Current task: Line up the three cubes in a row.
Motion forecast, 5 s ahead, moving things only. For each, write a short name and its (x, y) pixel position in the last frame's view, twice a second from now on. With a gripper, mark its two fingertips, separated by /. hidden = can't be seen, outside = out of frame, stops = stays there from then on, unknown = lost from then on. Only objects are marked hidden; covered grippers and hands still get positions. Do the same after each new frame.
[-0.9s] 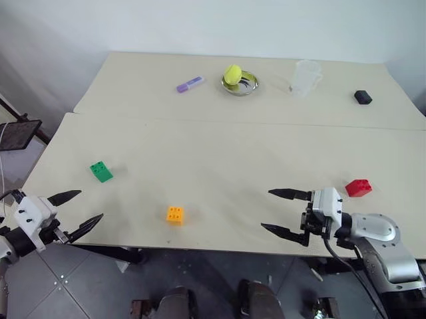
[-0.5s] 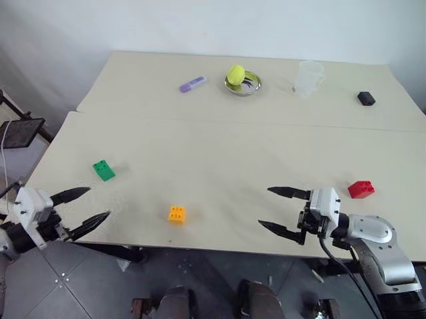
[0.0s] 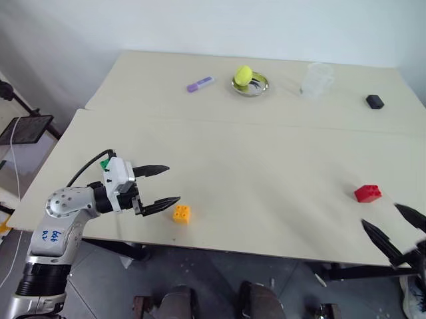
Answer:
red toy block: (368, 193) (365, 191) (361, 189) (289, 177) (255, 180) stops
green toy block: (111, 168) (108, 169) (106, 169) (94, 175) (94, 173) (95, 173) (98, 172) (134, 173) (169, 173) (205, 175) (211, 178)
orange toy block: (182, 214) (180, 214) (178, 214) (170, 217) stops
left gripper: (170, 168)/(181, 197) (175, 172)/(186, 202) (180, 176)/(190, 207) (172, 174)/(182, 203) (160, 179)/(172, 209) (42, 204)/(77, 208) (47, 175)/(80, 184) (102, 172)/(125, 184) (158, 169)/(171, 185) (208, 168)/(213, 185) (221, 166)/(222, 190)
right gripper: (394, 203)/(361, 219) (380, 193)/(355, 201) (365, 182)/(349, 184) (286, 168)/(279, 185) (248, 172)/(249, 188) (252, 150)/(252, 184) (260, 169)/(256, 205) (270, 170)/(266, 204) (281, 170)/(275, 204) (297, 173)/(290, 207) (292, 181)/(283, 215)

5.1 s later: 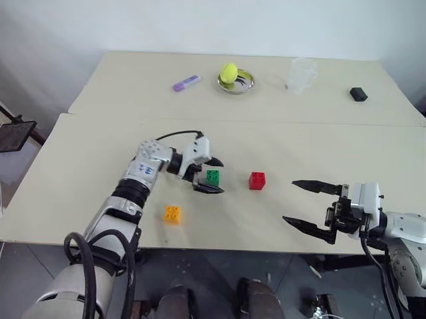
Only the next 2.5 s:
orange toy block: (172, 215) (170, 217) (178, 213) (177, 201) (177, 188) (177, 178)
left gripper: (224, 165)/(224, 191) (132, 159)/(140, 189) (101, 199)/(113, 228) (129, 189)/(137, 213) (157, 180)/(162, 199) (179, 171)/(180, 186)
right gripper: (292, 182)/(282, 217) (261, 177)/(260, 215) (238, 191)/(244, 233) (250, 192)/(252, 231) (262, 193)/(259, 229) (274, 194)/(268, 229)

